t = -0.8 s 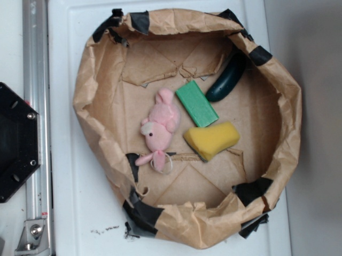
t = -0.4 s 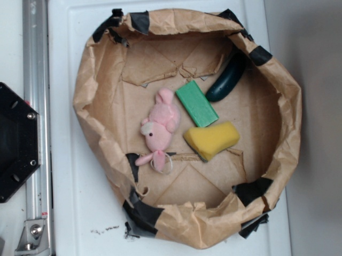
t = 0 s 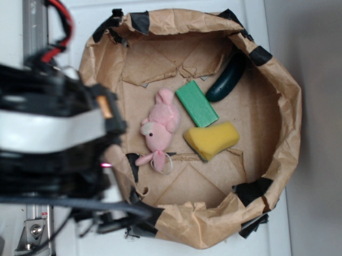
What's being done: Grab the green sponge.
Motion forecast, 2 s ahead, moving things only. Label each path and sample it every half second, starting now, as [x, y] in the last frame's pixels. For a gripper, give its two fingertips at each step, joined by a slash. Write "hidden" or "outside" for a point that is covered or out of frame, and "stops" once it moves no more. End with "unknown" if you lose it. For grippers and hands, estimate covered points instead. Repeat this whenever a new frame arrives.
pink plush bunny: [160, 128] [164, 129] [170, 130] stops
black robot gripper: [107, 163]/[105, 107] [160, 152]/[159, 100] [198, 145]/[196, 105] [209, 133]/[206, 102] [214, 122]/[212, 92]

